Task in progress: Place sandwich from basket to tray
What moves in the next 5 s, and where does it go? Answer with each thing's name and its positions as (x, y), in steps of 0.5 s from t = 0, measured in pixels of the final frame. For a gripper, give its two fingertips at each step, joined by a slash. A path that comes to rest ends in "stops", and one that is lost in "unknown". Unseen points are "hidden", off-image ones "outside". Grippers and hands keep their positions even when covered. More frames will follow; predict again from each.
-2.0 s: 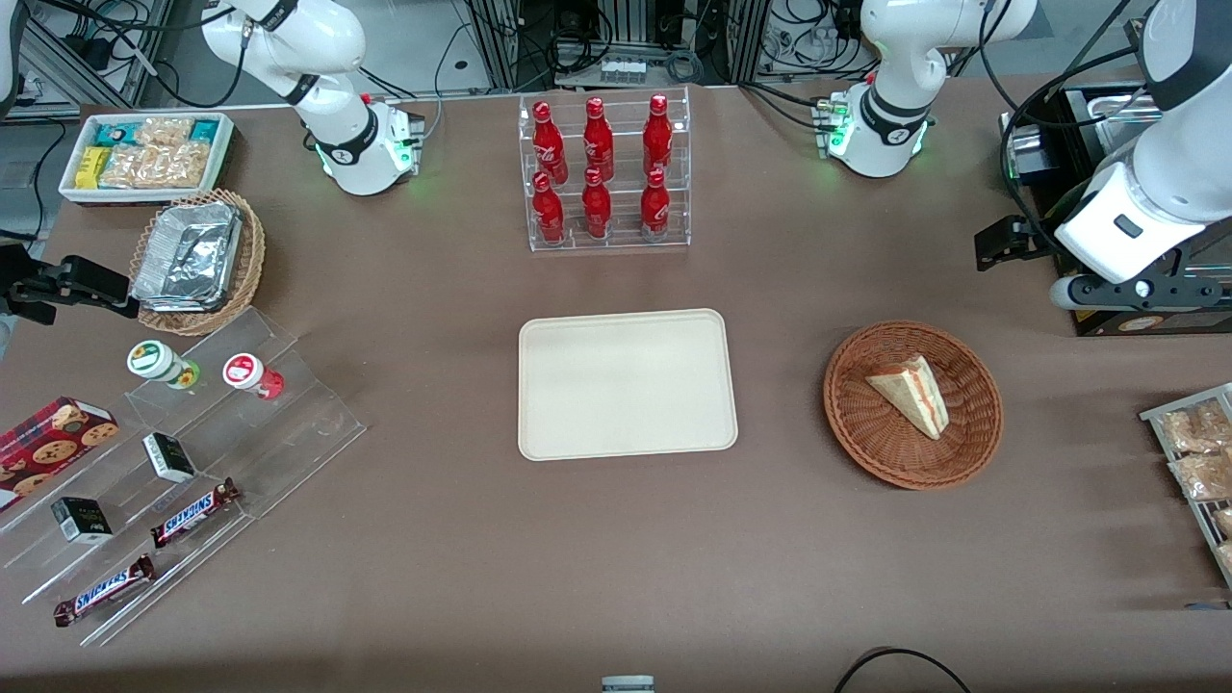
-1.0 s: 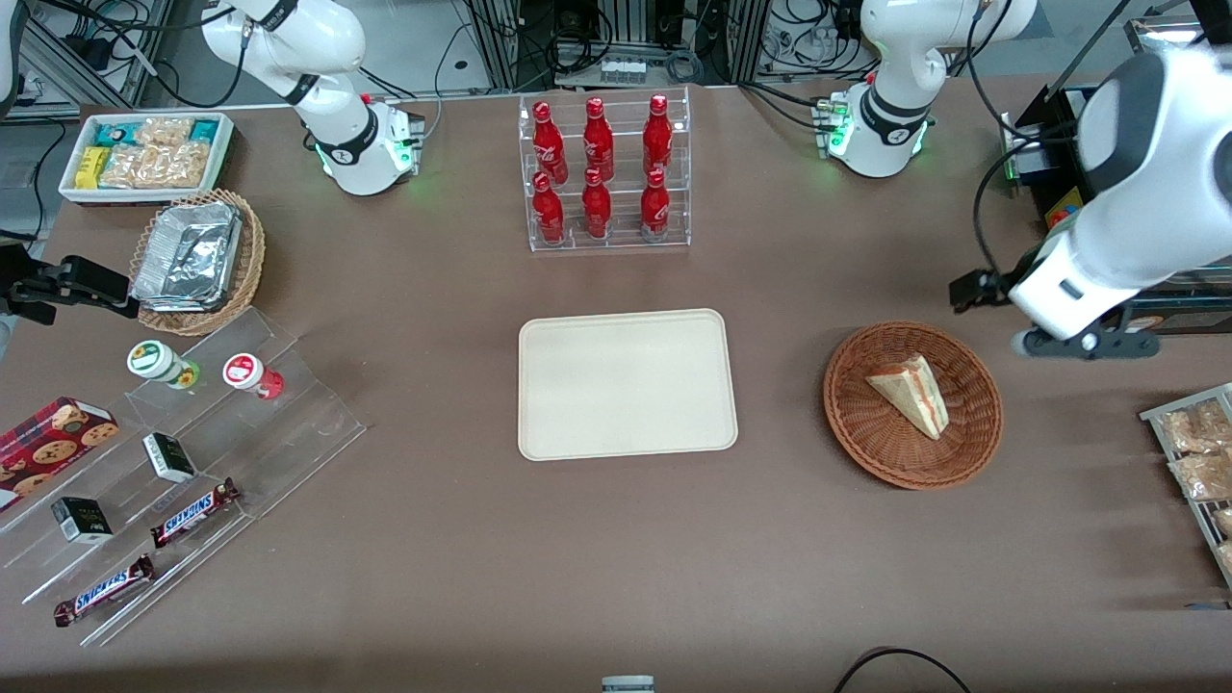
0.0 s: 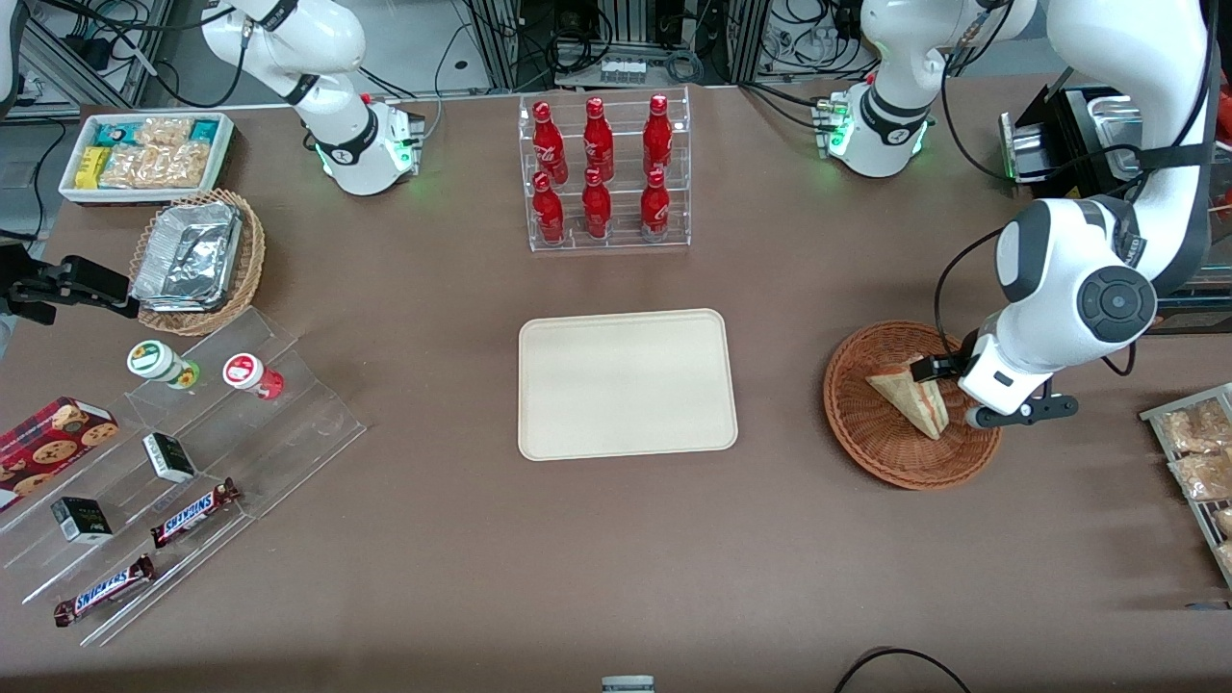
triangular sandwich: (912, 395) (912, 395) (912, 395) (912, 395) (912, 395) (912, 395) (912, 395) (891, 392) (846, 386) (796, 381) (707, 375)
gripper: (921, 377)/(978, 367) (919, 382)/(968, 355) (912, 386)/(958, 357) (904, 387)/(946, 357) (900, 389)/(938, 356) (895, 388)/(933, 356) (897, 384)/(921, 363) (910, 369)/(919, 362) (886, 355)/(893, 351) (796, 341)/(805, 339) (710, 335)/(719, 335)

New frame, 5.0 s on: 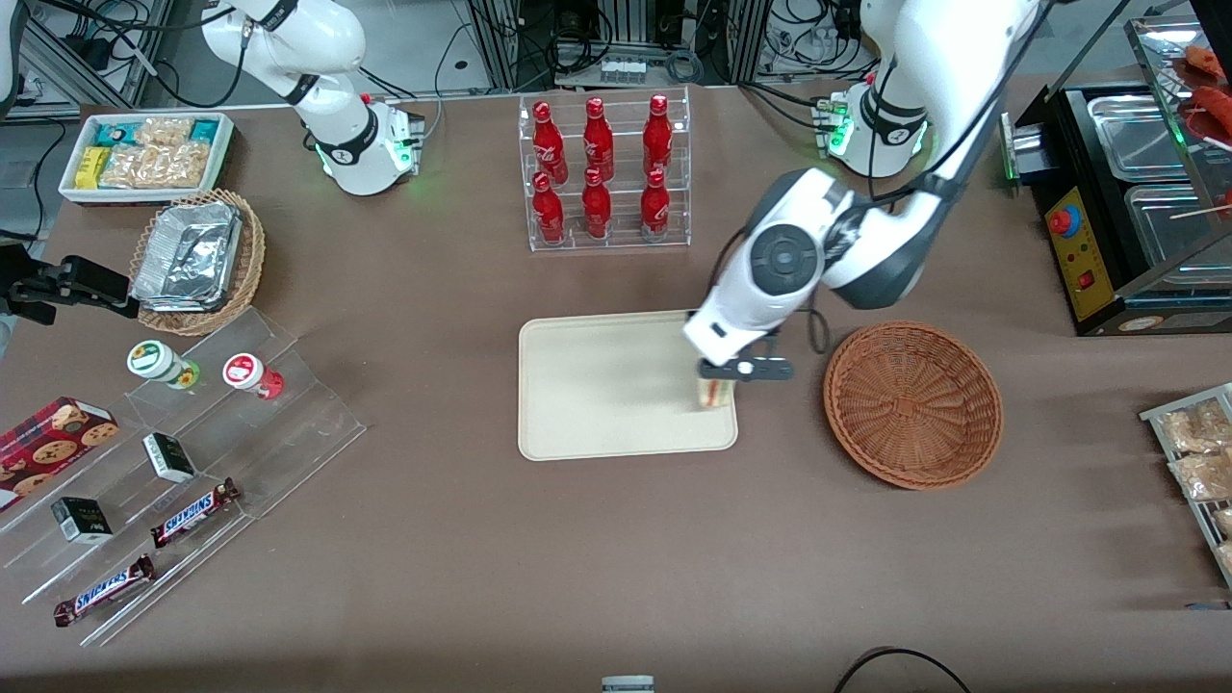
triangular sandwich: (710, 375) (664, 375) (646, 379) stops
gripper: (717, 335)/(726, 336) (663, 340)/(671, 340) (642, 351)/(650, 351) (639, 356)/(647, 355) (638, 360)/(646, 359) (629, 362)/(654, 359) (614, 365)/(666, 359) (615, 339)/(672, 333) (669, 334)/(731, 334) (760, 359)/(827, 364) (851, 358)/(922, 360)

